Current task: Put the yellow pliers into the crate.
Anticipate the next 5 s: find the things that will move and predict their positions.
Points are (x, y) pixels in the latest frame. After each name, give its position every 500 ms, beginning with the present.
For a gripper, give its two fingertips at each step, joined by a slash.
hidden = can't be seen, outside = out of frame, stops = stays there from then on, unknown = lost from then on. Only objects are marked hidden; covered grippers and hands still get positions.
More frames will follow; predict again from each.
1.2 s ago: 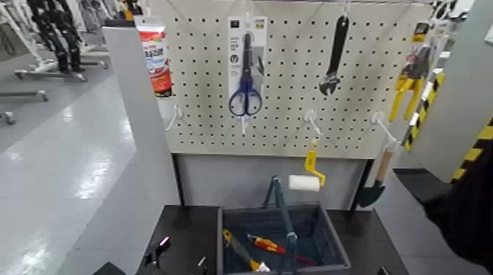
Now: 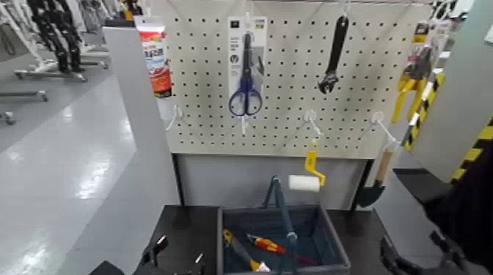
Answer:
packaged yellow pliers: (417, 68) (417, 68) (417, 68) (417, 68) (417, 68) (418, 68) (420, 66) (422, 63) (427, 57) (422, 60) (392, 90)
robot's left gripper: (167, 242)/(203, 259) (169, 240)/(205, 258) (171, 238)/(207, 256) (172, 237)/(208, 255) (174, 235)/(210, 254) (176, 233)/(211, 252) stops
robot's right gripper: (385, 243)/(434, 236) (418, 202)/(467, 194) (436, 147)/(485, 135) (436, 109)/(476, 94) (430, 91)/(460, 78) (407, 85)/(426, 73) (398, 76)/(403, 73) (400, 71)/(402, 70) (404, 67)/(407, 66) (408, 59)/(410, 57) (356, 105)/(358, 103)

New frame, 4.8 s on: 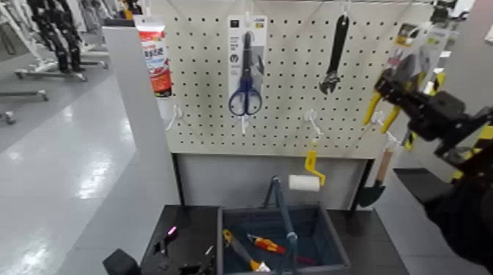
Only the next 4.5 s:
packaged yellow pliers: (404, 74) (374, 114) (344, 154) (313, 194) (308, 200) (300, 209) (284, 223) stops
robot's right gripper: (380, 84)/(382, 82) (334, 132)/(336, 131) (316, 170)/(318, 168) (302, 199)/(304, 197) (295, 209)/(297, 208) (293, 214)/(296, 212) (294, 216)/(309, 205) (294, 216)/(314, 201) (305, 220)/(336, 206) (325, 260)/(366, 251)

